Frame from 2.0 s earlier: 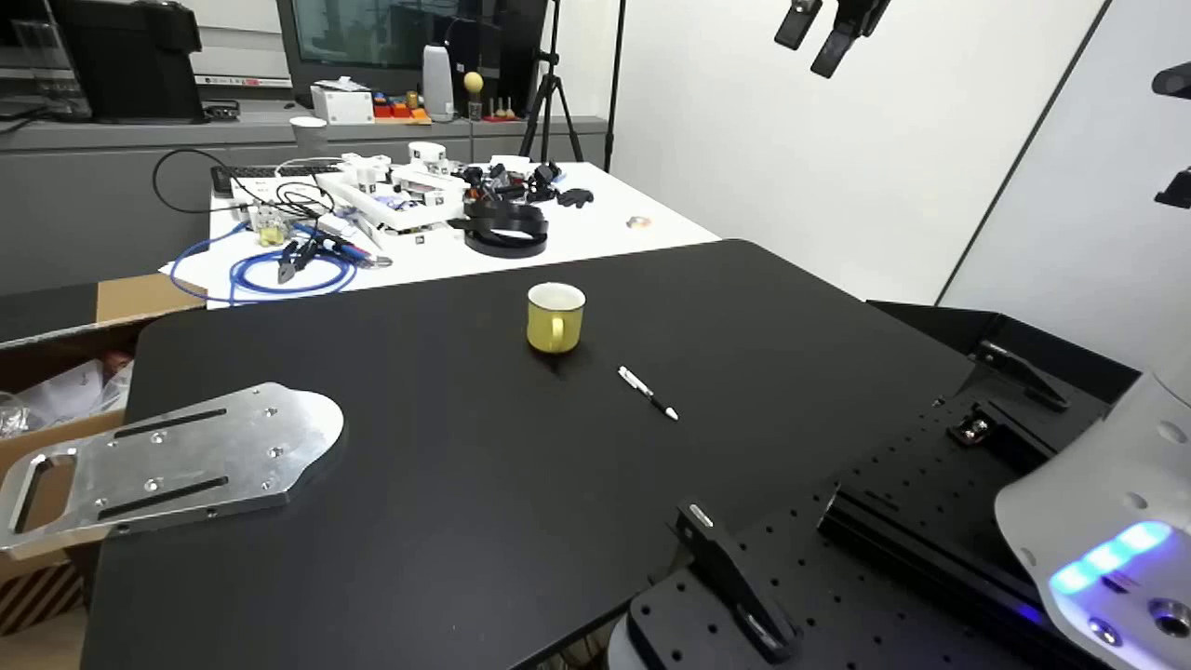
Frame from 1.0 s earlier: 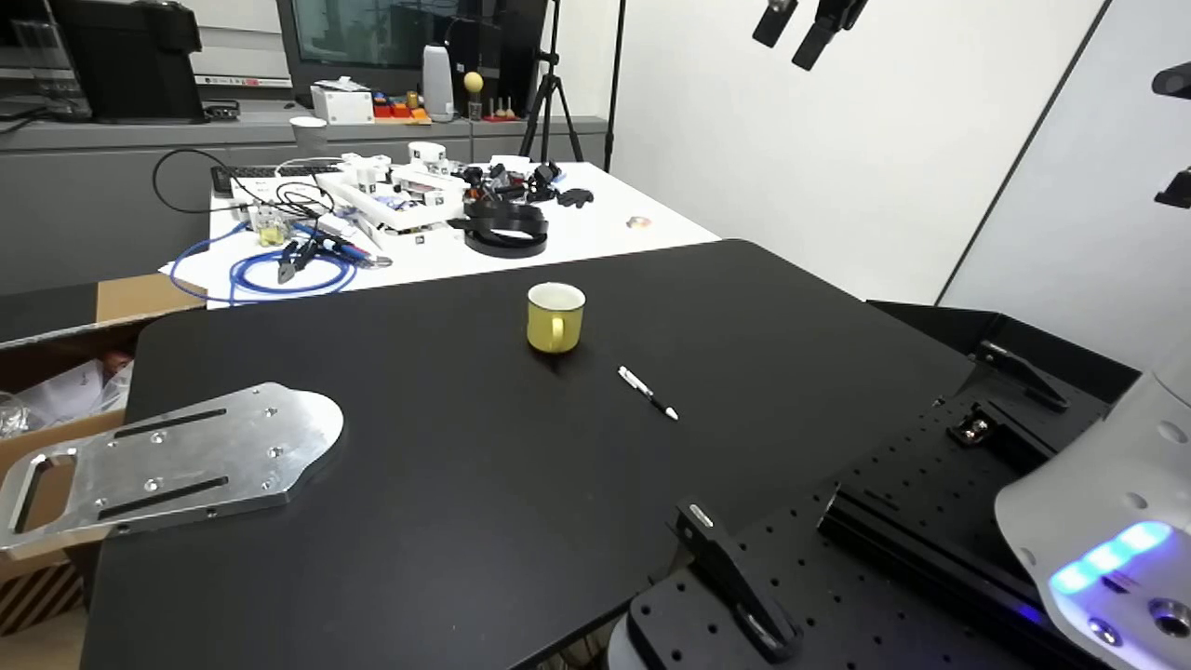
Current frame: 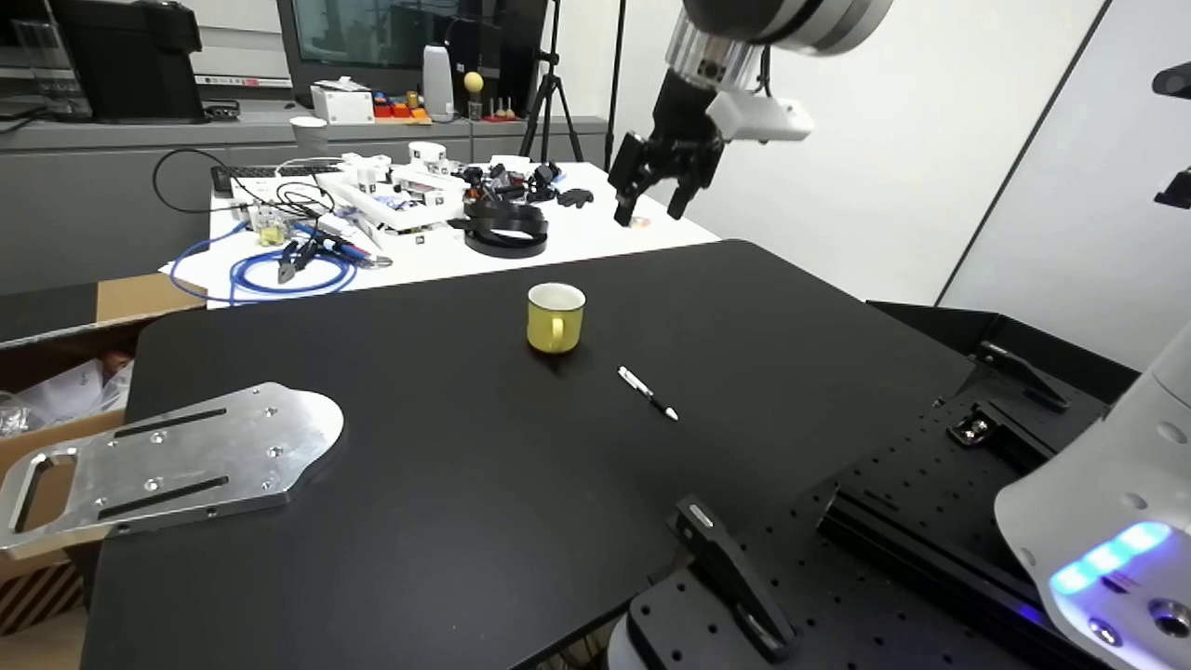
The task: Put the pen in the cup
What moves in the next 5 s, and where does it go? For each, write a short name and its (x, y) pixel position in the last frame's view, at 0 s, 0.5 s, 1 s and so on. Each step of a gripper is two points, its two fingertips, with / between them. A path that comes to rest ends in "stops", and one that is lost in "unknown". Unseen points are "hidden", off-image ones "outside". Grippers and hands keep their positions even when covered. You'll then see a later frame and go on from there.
gripper: (670, 215)/(622, 221) (669, 239)/(621, 246) (671, 287)/(625, 300) (674, 342)/(629, 358) (668, 371)/(625, 386) (650, 386)/(619, 397) (634, 384)/(624, 387) (631, 366)/(631, 366) (643, 353)/(627, 358) (635, 364)/(596, 376) (647, 374)/(602, 390)

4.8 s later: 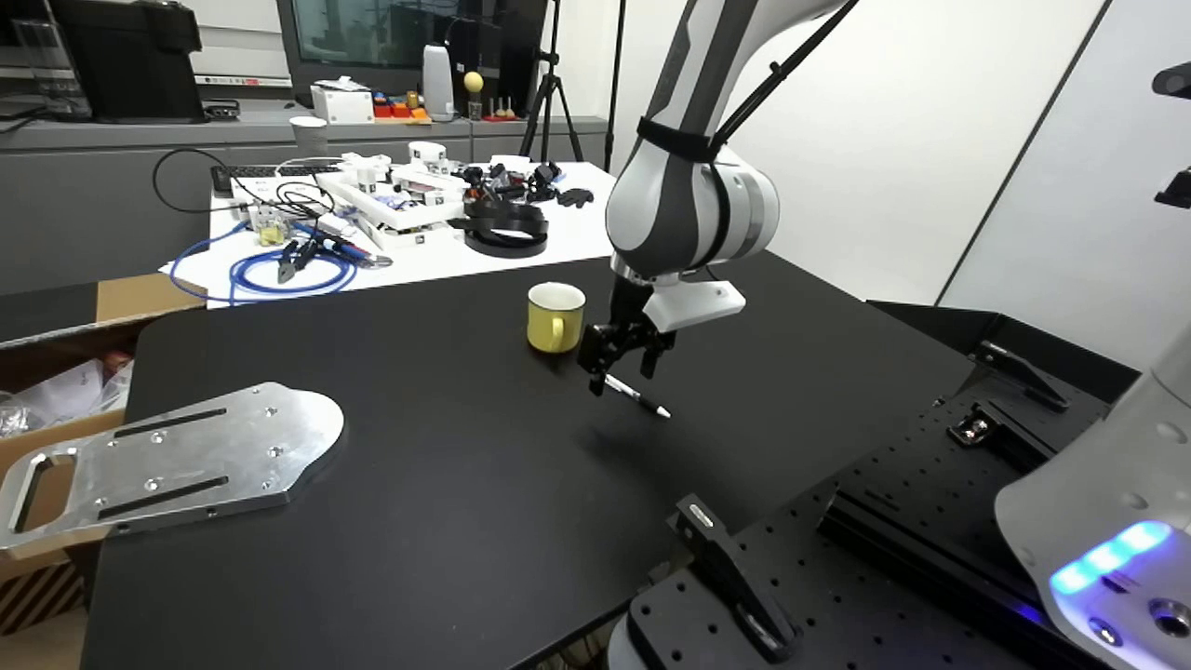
black and white pen: (635, 395) (635, 395) (635, 395) (635, 393) (637, 377) (646, 342) (672, 310) (676, 280) (633, 256) (579, 239) (553, 253)
gripper: (643, 373)/(597, 389) (656, 375)/(611, 392) (657, 385)/(623, 400) (645, 395)/(633, 401) (646, 384)/(640, 386) (651, 343)/(645, 345) (680, 306)/(673, 307) (700, 283)/(693, 283) (660, 267)/(652, 266) (576, 238)/(568, 235) (552, 250)/(546, 246)

